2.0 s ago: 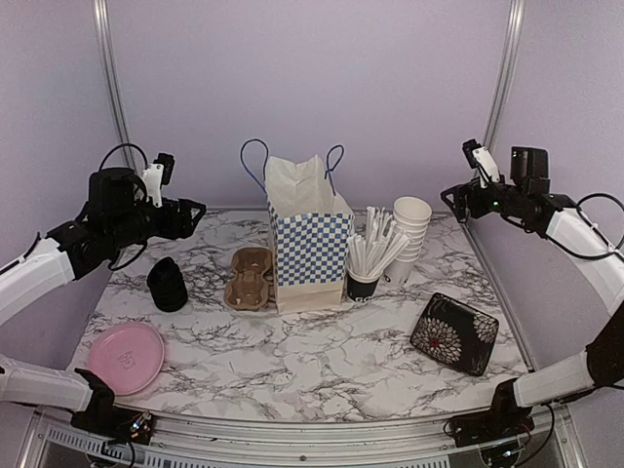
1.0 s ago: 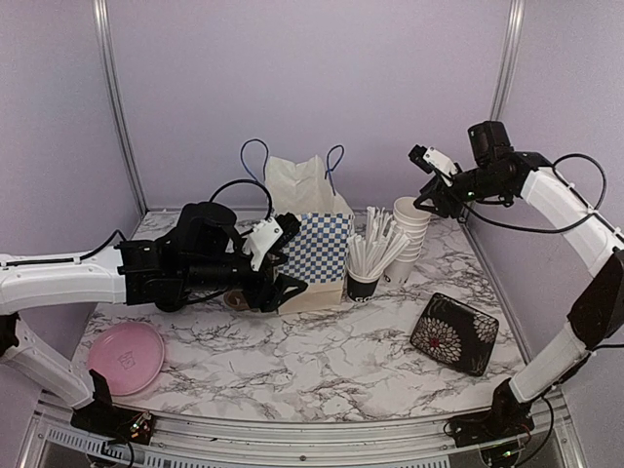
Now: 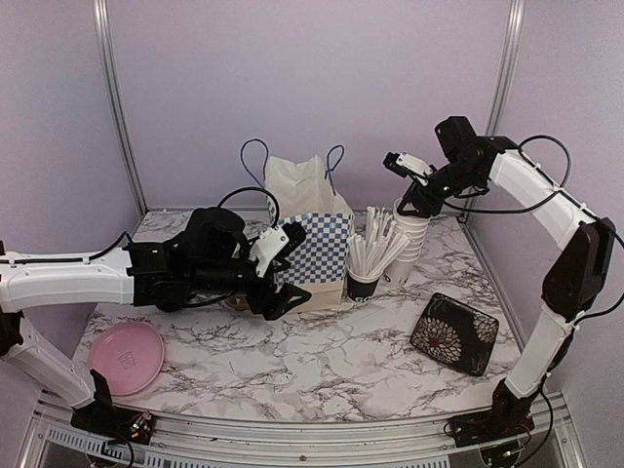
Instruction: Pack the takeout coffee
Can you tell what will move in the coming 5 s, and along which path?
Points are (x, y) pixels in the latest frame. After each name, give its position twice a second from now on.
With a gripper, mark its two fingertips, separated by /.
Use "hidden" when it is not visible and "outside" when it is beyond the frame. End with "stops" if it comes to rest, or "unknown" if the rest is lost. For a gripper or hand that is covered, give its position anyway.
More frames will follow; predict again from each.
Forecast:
white paper cup: (410, 221) (410, 221) (410, 220) (415, 216) (427, 206) (436, 194) (441, 177) (433, 172) (376, 252) (335, 304) (307, 342)
stack of white paper cups: (406, 243) (406, 243) (406, 242) (411, 238) (421, 234) stops
robot's left gripper: (290, 268)/(310, 298) (289, 269)/(309, 299) (289, 270)/(309, 300) (289, 270)/(309, 301) (289, 270)/(309, 301) (290, 272)/(310, 303) (283, 260)/(305, 291) (242, 224)/(273, 253) (210, 210)/(245, 228) (196, 216)/(230, 228) (170, 227)/(203, 234)
robot's right gripper: (398, 213)/(405, 202) (399, 217)/(404, 208) (402, 216)/(402, 215) (408, 211)/(408, 210) (417, 205)/(417, 204) (434, 183)/(434, 183) (441, 169)/(441, 169) (434, 171)/(434, 170) (386, 261)/(386, 261) (327, 330)/(327, 329) (306, 349)/(306, 349)

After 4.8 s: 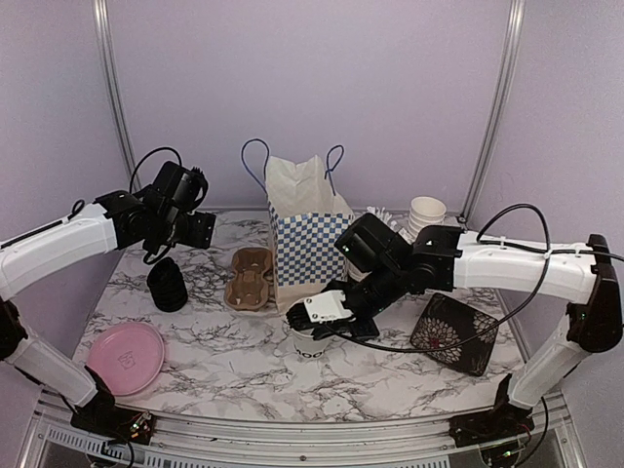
white paper cup: (310, 334) (303, 353) stops
black cup lid: (162, 271) (162, 271) (162, 271) (162, 271) (162, 271) (162, 271) (162, 265) (159, 259) (153, 271) stops
robot's left gripper: (175, 221)/(209, 229) (164, 237)/(197, 243) (167, 244)/(197, 251) (167, 255)/(187, 258) (166, 260)/(180, 262) (170, 264)/(179, 265) (174, 266)/(175, 266) (170, 239)/(172, 239) (153, 238)/(173, 240) (127, 248)/(145, 248) (138, 260)/(153, 259)
robot's right gripper: (315, 338)/(315, 337) (304, 360)/(304, 360) (314, 374)/(309, 364) (368, 318)/(366, 301) (391, 308)/(392, 293) stops

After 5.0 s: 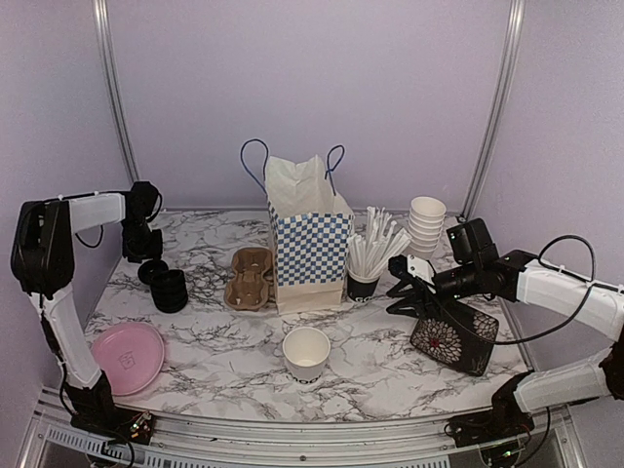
black cup lid: (153, 271) (153, 271) (153, 271) (152, 270) (152, 252) (194, 197) (244, 161) (285, 173) (290, 173) stops
robot's left gripper: (142, 261)/(156, 259) (153, 260)/(169, 259) (160, 265)/(169, 264) (161, 268)/(166, 268) (164, 252)/(167, 252) (226, 191)/(230, 191) (252, 153)/(253, 152) (290, 171)/(291, 170) (293, 166)/(293, 165) (296, 166)/(296, 165) (298, 167)/(298, 166)
robot's right gripper: (388, 309)/(389, 295) (388, 309)/(389, 295) (389, 309)/(389, 295) (388, 310)/(389, 296) (388, 310)/(389, 296) (383, 249)/(383, 233) (357, 213)/(356, 190) (316, 188)/(310, 166) (300, 196)/(303, 162) (297, 200)/(299, 168) (296, 197)/(298, 168)

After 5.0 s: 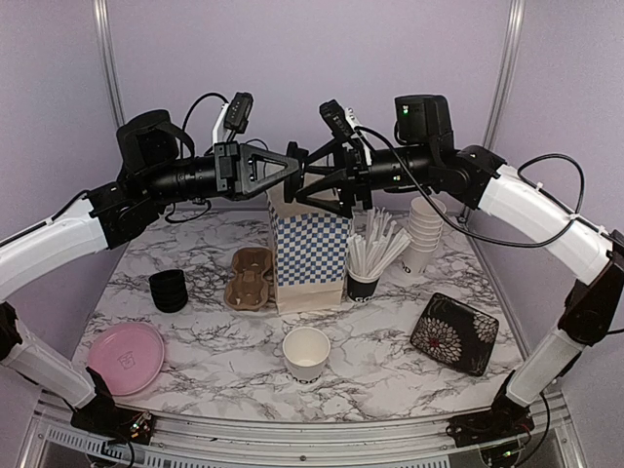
white paper cup: (306, 355) (306, 355) (306, 355) (310, 356) (314, 357) (319, 359) (318, 361) stops
black cup lid: (293, 173) (295, 171) (297, 184) (308, 234) (319, 285) (329, 336) (325, 343) (321, 348) (317, 354) stops
robot's left gripper: (298, 167)/(298, 166) (300, 166)/(300, 165) (293, 174)/(299, 169) (231, 287)/(249, 292) (253, 337)/(264, 342) (294, 350)/(304, 355) (294, 351)/(305, 356) (293, 352)/(305, 357) stops
robot's right gripper: (296, 197)/(298, 168) (294, 189)/(297, 166) (300, 202)/(303, 179) (346, 250)/(342, 219) (343, 327)/(329, 296) (343, 350)/(330, 322) (344, 353)/(331, 325) (336, 359)/(322, 331) (331, 364)/(317, 335) (332, 368)/(317, 337) (328, 369)/(310, 332)

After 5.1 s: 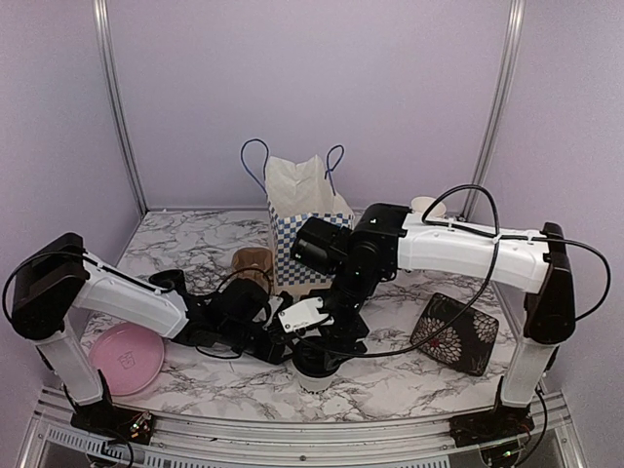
robot's left gripper: (283, 349)/(297, 354) (259, 316)/(284, 319) (279, 345)/(301, 347) (291, 359)/(310, 360) (299, 359)/(314, 360) (300, 358)/(314, 359) (296, 340)/(315, 346) (281, 290)/(306, 305) (235, 209)/(277, 235) (191, 200)/(233, 208) (192, 200)/(234, 208)
robot's right gripper: (328, 369)/(310, 330) (356, 328)/(353, 289) (351, 336)/(351, 320) (344, 345)/(344, 336) (338, 357)/(336, 351) (339, 357)/(339, 354) (340, 346)/(339, 336) (352, 320)/(347, 299) (359, 310)/(346, 265) (331, 361)/(310, 319) (324, 366)/(306, 330)

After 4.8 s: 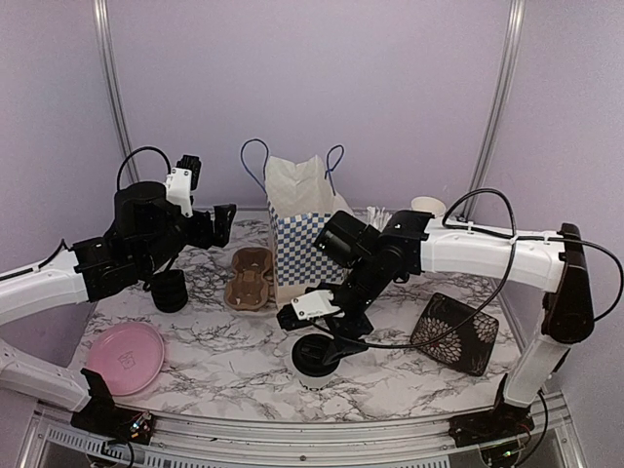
white paper cup: (316, 364) (315, 365) (315, 367) (318, 366) (345, 350) (425, 303) (470, 276) (475, 271) stops
black cup lid: (316, 355) (315, 358) (315, 361) (318, 359) (346, 342) (430, 289) (474, 263) stops
robot's right gripper: (325, 363)/(306, 324) (325, 370)/(308, 336) (323, 373)/(307, 342) (324, 371)/(308, 341) (345, 358)/(332, 327) (432, 297)/(435, 272) (478, 264)/(489, 249) (472, 262)/(485, 250) (471, 244)/(492, 229) (425, 215)/(434, 198) (418, 214)/(424, 203)

